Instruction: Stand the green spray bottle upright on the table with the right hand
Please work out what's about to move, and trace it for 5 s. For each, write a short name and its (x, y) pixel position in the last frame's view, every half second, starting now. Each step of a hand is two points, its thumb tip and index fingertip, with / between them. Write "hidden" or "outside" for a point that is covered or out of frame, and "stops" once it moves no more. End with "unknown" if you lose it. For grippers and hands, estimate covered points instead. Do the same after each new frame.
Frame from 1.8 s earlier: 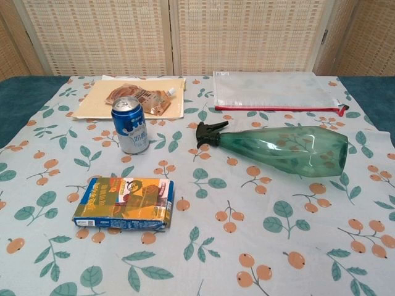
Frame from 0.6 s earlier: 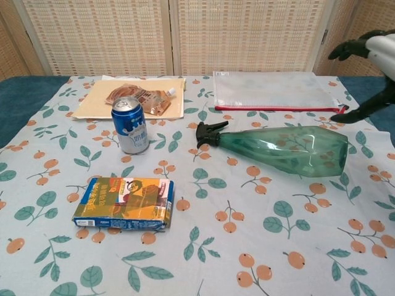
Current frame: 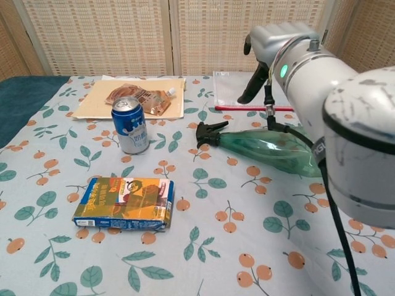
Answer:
green spray bottle: (285, 148) (285, 148) (285, 148) (285, 148) (288, 147) (288, 146) (280, 132) (250, 112) (226, 88) (231, 86) (239, 95)
five-fingered robot hand: (239, 101)/(246, 54) (239, 136)/(250, 100) (235, 147)/(248, 116) (237, 153)/(251, 124) (241, 155)/(257, 131) (246, 155)/(261, 132) (240, 144)/(254, 117) (218, 126)/(233, 95) (199, 95)/(213, 71) (209, 88)/(219, 68) (220, 94)/(225, 80)

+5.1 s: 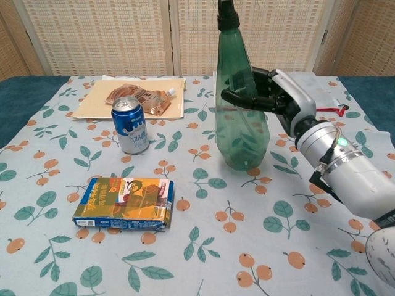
green spray bottle: (240, 97) (239, 102) (242, 106) (247, 109) (250, 111) (256, 109) (259, 109) (261, 110) stops
five-fingered robot hand: (222, 94)/(226, 82) (222, 102)/(225, 89) (225, 108)/(228, 93) (231, 113)/(233, 96) (235, 119)/(237, 100) (239, 127)/(240, 99) (249, 124)/(258, 78) (267, 128)/(270, 67) (376, 137)/(347, 76) outside outside

